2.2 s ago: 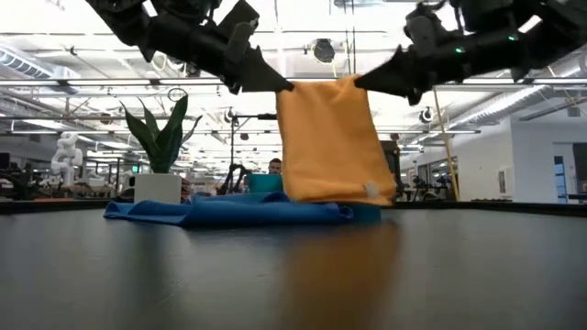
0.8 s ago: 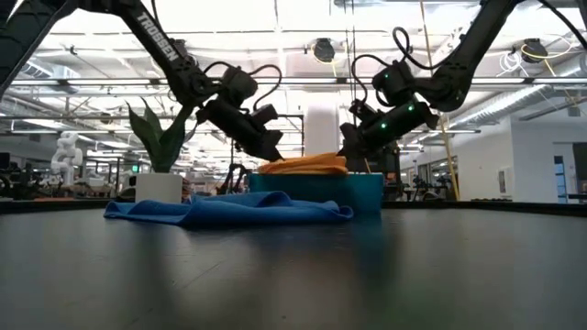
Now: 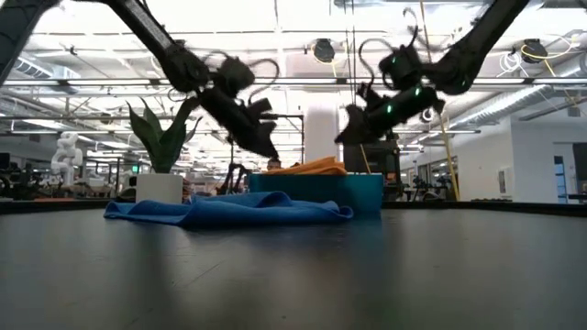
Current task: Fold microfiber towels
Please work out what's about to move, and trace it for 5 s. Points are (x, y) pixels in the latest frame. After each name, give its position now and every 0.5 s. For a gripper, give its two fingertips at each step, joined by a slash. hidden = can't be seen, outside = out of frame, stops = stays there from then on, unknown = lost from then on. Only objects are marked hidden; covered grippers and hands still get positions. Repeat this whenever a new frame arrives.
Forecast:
blue microfiber towel: (233, 212) (233, 212) (233, 212) (233, 212) (233, 212) (233, 212) (233, 212) (234, 211) (236, 209) (239, 205) (246, 195)
left gripper: (279, 157)/(276, 126) (277, 77)/(280, 67) (252, 55)/(253, 43) (252, 61)/(254, 49) (252, 66)/(254, 53) (252, 66)/(254, 53) (251, 65)/(253, 52) (251, 66)/(253, 54) (250, 70)/(252, 57) stops
right gripper: (335, 141)/(347, 108) (327, 85)/(326, 72) (353, 38)/(360, 17) (356, 49)/(362, 29) (353, 66)/(357, 48) (322, 107)/(327, 93) (292, 148)/(296, 139) (270, 175)/(274, 169) (262, 183)/(266, 178) (256, 183)/(259, 178) (259, 152)/(262, 148)

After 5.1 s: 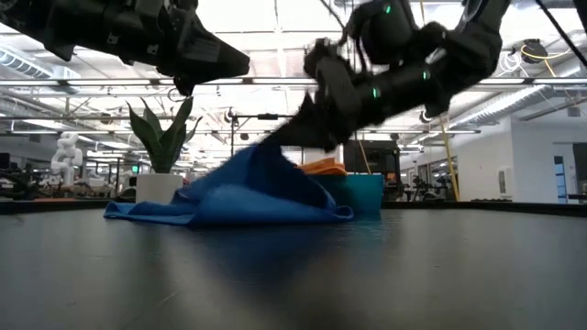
blue microfiber towel: (248, 192) (258, 168) (258, 170) (259, 172) (259, 171) (262, 170) (264, 170) (264, 171) (264, 171) (264, 172) (263, 175)
left gripper: (247, 72)/(249, 59) (245, 36)/(245, 24) (260, 52)/(257, 48) (276, 67)/(270, 71) (275, 106)/(260, 101) (259, 136)/(241, 139) (258, 107)/(247, 103) (274, 88)/(260, 87) (276, 102)/(261, 103) (267, 101)/(257, 103) (258, 85)/(253, 88)
right gripper: (260, 146)/(262, 142) (267, 70)/(269, 66) (269, 73)/(271, 70) (272, 77)/(274, 74) (267, 78)/(269, 73) (266, 77)/(268, 73) (268, 79)/(270, 75) (269, 80)/(271, 77) (270, 81)/(271, 77) (276, 96)/(278, 91) (286, 121)/(289, 115)

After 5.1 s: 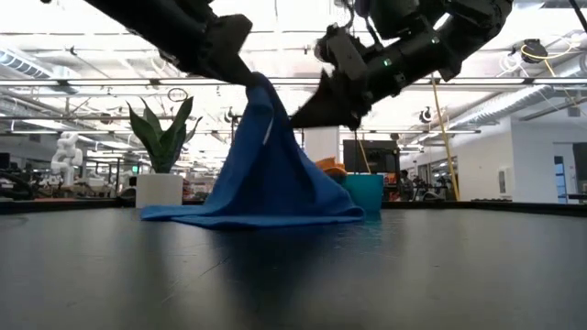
blue microfiber towel: (262, 176) (266, 187) (266, 192) (273, 189) (273, 189) (273, 189) (274, 189) (275, 187) (287, 144) (203, 61) (48, 20)
left gripper: (256, 82)/(252, 85) (260, 109)/(256, 112) (260, 123)/(257, 126) (260, 125)/(256, 127) (260, 125)/(256, 127) (260, 124)/(256, 127) (260, 124)/(256, 126) (257, 116)/(254, 119) (254, 104)/(250, 107) outside outside
right gripper: (288, 126)/(291, 120) (309, 144)/(298, 134) (303, 188)/(297, 178) (323, 189)/(316, 181) (357, 205)/(341, 192) (362, 209)/(344, 197) (358, 206)/(344, 198) (344, 182)/(342, 177) (340, 158)/(340, 152) outside outside

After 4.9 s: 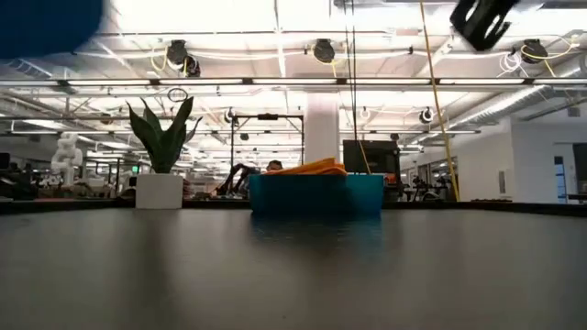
blue microfiber towel: (32, 9) (109, 65) (186, 122) (205, 136) (210, 140) (212, 140) (221, 120) (269, 111) (270, 140) (288, 174) (290, 186)
left gripper: outside outside outside outside outside outside outside outside (147, 4)/(142, 6) (182, 96)/(177, 98) (200, 124)/(196, 126)
right gripper: outside outside (288, 115)/(278, 149) (274, 107)/(271, 137) (256, 96)/(261, 122) (250, 130)/(257, 140) (329, 29)/(333, 29) outside (417, 3)/(419, 6) (392, 96)/(395, 100) (401, 140)/(405, 143)

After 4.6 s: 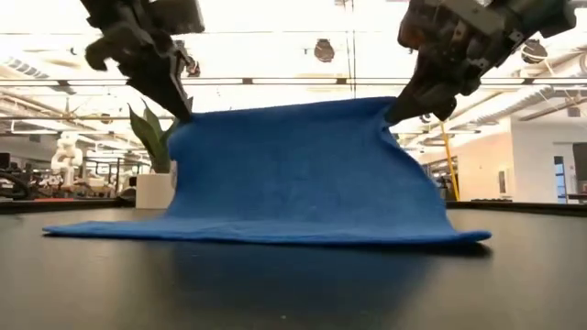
blue microfiber towel: (293, 181) (289, 188) (295, 187) (304, 182) (287, 198) (274, 212) (278, 216) (282, 219) stops
left gripper: (191, 119)/(186, 121) (203, 125)/(198, 127) (207, 124)/(203, 126) (177, 145)/(172, 148) (149, 146)/(143, 150) (133, 141)/(127, 143) (167, 109)/(160, 103) (201, 78)/(193, 63) (228, 77)/(224, 62) (244, 112)/(247, 107) (247, 105)/(249, 98)
right gripper: (385, 119)/(389, 123) (405, 145)/(409, 148) (411, 142)/(415, 146) (414, 112)/(417, 115) (440, 138)/(419, 124) (455, 158)/(417, 131) (424, 152)/(399, 133) (393, 146)/(380, 135) (373, 149)/(367, 142) (370, 161)/(365, 156) (370, 161)/(365, 156)

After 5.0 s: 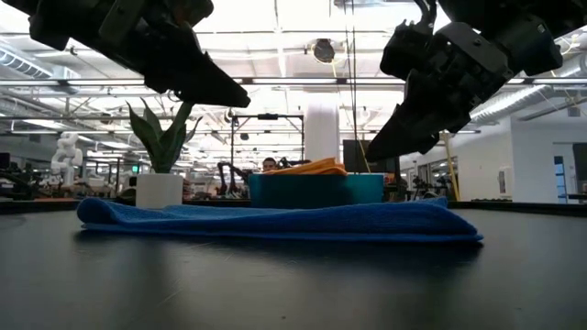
blue microfiber towel: (284, 222) (284, 222) (284, 222) (284, 222) (284, 222) (284, 222) (284, 222) (284, 222) (284, 222) (288, 220) (297, 214)
left gripper: (247, 105)/(249, 98) (245, 107)/(248, 100) (245, 107)/(248, 100) (245, 107)/(248, 99) (246, 106)/(249, 99) (246, 106)/(249, 99) (246, 106)/(249, 99) (246, 106)/(249, 99) (249, 104)/(251, 93) (272, 103)/(272, 93) (316, 111)/(313, 113)
right gripper: (370, 161)/(365, 156) (378, 165)/(371, 156) (403, 193)/(396, 181) (412, 200)/(406, 190) (416, 203)/(411, 196) (405, 194)/(400, 188) (402, 192)/(397, 186) (401, 192)/(396, 185) (419, 198)/(411, 190) (435, 198)/(423, 189) (410, 175)/(401, 167)

